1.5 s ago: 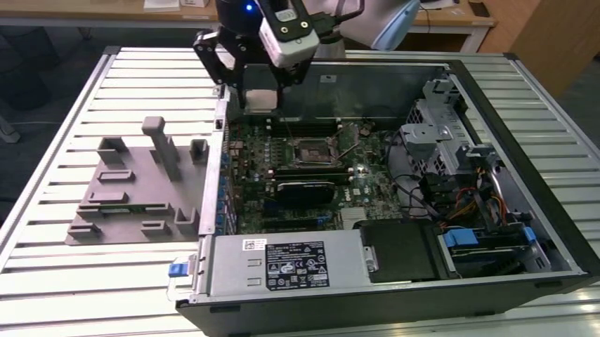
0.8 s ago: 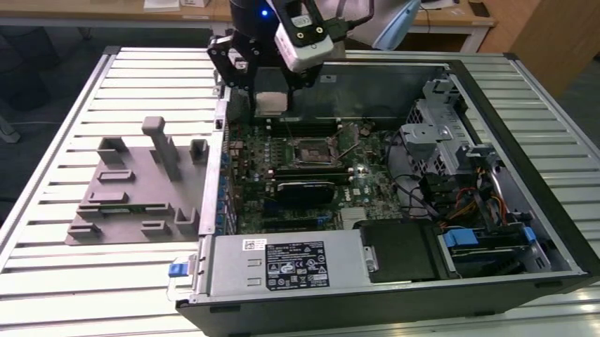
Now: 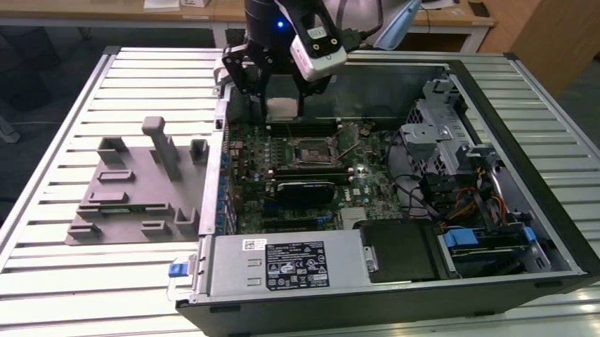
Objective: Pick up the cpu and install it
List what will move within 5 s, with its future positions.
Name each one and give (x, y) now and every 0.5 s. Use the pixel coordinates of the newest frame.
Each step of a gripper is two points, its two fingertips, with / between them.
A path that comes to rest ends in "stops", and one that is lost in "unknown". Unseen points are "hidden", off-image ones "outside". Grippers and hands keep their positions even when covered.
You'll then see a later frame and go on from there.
silver square CPU: (282, 108) (286, 112) (290, 115) (296, 119) (303, 122) (306, 123) (309, 124) (311, 125) (313, 126) (315, 127) (317, 129)
gripper: (298, 120)/(268, 120) (301, 124)/(272, 124) (305, 128)/(276, 128) (309, 131)/(281, 131) (315, 133)/(288, 133) (321, 134)/(293, 134) (323, 134)/(296, 134) (324, 134)/(299, 135) (326, 136)/(301, 136) stops

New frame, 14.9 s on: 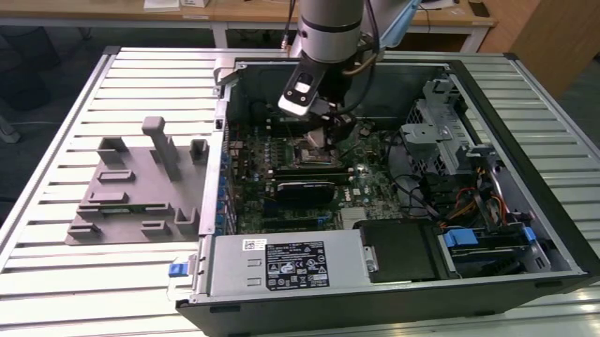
gripper: (327, 153)/(314, 137) (326, 155)/(315, 138) (325, 156)/(316, 138) (323, 157)/(317, 139) (322, 158)/(318, 140) (322, 158)/(318, 140) (321, 159)/(318, 141) (321, 159)/(318, 141) stops

